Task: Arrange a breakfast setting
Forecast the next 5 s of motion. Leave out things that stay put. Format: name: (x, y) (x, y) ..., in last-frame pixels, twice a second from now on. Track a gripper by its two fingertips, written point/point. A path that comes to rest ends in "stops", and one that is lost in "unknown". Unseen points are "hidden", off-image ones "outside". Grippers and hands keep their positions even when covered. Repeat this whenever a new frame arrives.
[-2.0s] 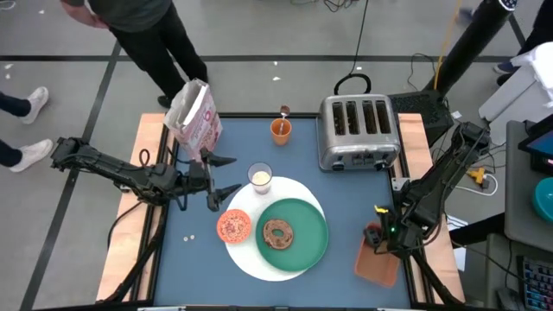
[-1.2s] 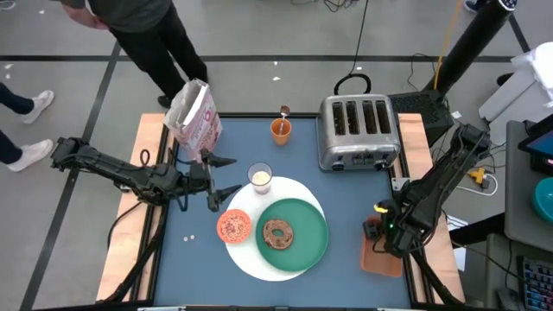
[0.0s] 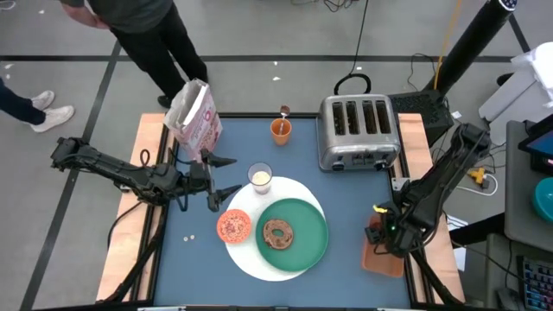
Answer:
dark red plum: (375, 233) (377, 236) (371, 231) (352, 214) (335, 194) (313, 175) (299, 168) (291, 170) (290, 172) (290, 173) (292, 176)
robot's right gripper: (373, 235)/(387, 231) (373, 243)/(386, 238) (368, 240)/(377, 237) (358, 215)/(354, 206) (335, 204)/(339, 181) (308, 186)/(311, 165) (293, 178)/(297, 161) (286, 179)/(289, 162) (286, 178)/(289, 161) (287, 181)/(289, 166) (289, 184)/(291, 168)

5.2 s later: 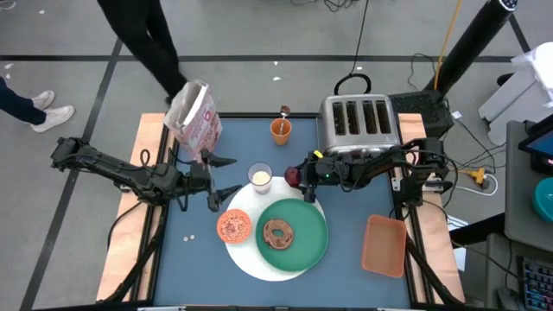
dark red plum: (293, 177) (293, 177) (293, 177) (285, 170) stops
robot's right gripper: (290, 184)/(292, 169) (290, 185)/(292, 169) (290, 186)/(292, 168) (290, 187)/(292, 167) (289, 184)/(291, 164) (285, 174)/(289, 152) (276, 144)/(287, 125) (283, 111)/(298, 98) (288, 106)/(303, 96) (284, 100)/(301, 91) (281, 115)/(297, 109)

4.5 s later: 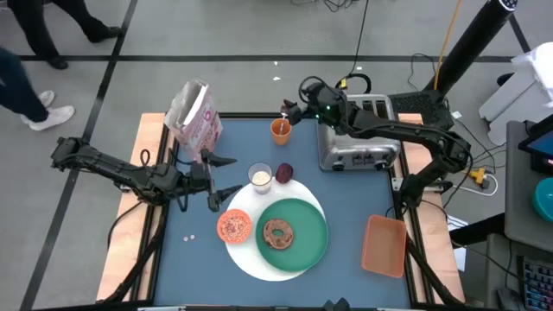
robot's right gripper: (284, 100)/(301, 91) (281, 115)/(297, 109) (276, 122)/(292, 115) (273, 120)/(288, 115) (271, 118)/(286, 113) (273, 117)/(284, 114) (275, 117)/(282, 114) (276, 116)/(282, 114) (279, 114)/(282, 113) stops

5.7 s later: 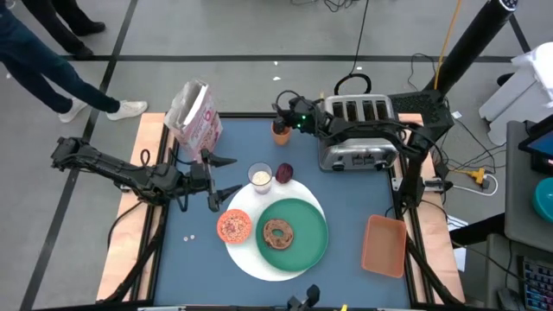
spoon with light blue handle: (276, 117) (275, 115) (272, 117) (265, 138) (260, 152) (257, 159) stops
robot's left gripper: (237, 161)/(242, 186) (237, 161)/(242, 186) (237, 158)/(242, 183) (244, 149)/(254, 168) (249, 151)/(259, 168) (255, 157)/(264, 175) (259, 163)/(262, 172) stops
robot's right gripper: (278, 111)/(279, 111) (279, 99)/(279, 99) (274, 105)/(274, 105) (264, 128)/(264, 128) (259, 144)/(259, 143) (258, 148)/(258, 148) stops

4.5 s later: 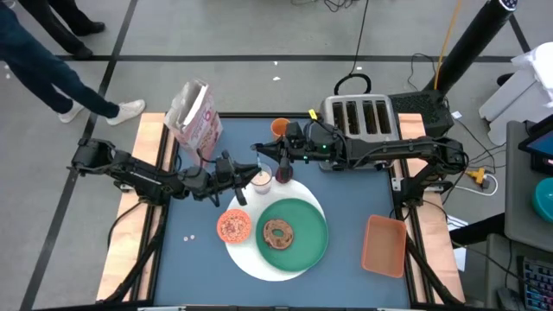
spoon with light blue handle: (258, 160) (258, 161) (258, 161) (258, 161) (258, 160) (250, 160) (237, 165) (223, 188) (212, 206) (212, 211) (213, 216)
robot's left gripper: (260, 166)/(261, 169) (259, 165)/(261, 169) (259, 162)/(262, 169) (260, 166)/(261, 167) (260, 165)/(261, 167) (258, 165)/(259, 166) (240, 178)/(240, 179) (222, 205)/(223, 205) (206, 220)/(207, 219) (210, 231)/(211, 231) (212, 229)/(213, 229)
robot's right gripper: (258, 148)/(258, 148) (258, 149)/(258, 148) (258, 151)/(258, 150) (258, 150)/(258, 150) (258, 149)/(258, 147) (265, 149)/(267, 141) (293, 151)/(294, 142) (296, 159)/(297, 150) stops

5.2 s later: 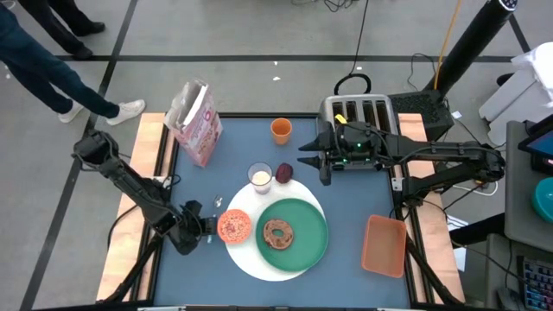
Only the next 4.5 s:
robot's left gripper: (211, 229)/(213, 229) (209, 231)/(213, 231) (206, 239)/(210, 239) (225, 211)/(225, 212) (219, 163)/(219, 167) (214, 150)/(215, 155) (214, 152)/(215, 157) (215, 156)/(216, 160) (216, 158)/(217, 162) (218, 164)/(219, 168)
robot's right gripper: (297, 159)/(298, 150) (297, 159)/(298, 150) (297, 159)/(298, 150) (297, 159)/(298, 150) (315, 149)/(315, 145) (340, 157)/(340, 157) (347, 164)/(347, 164) (347, 168)/(347, 168) (343, 173)/(343, 173) (343, 174)/(343, 174)

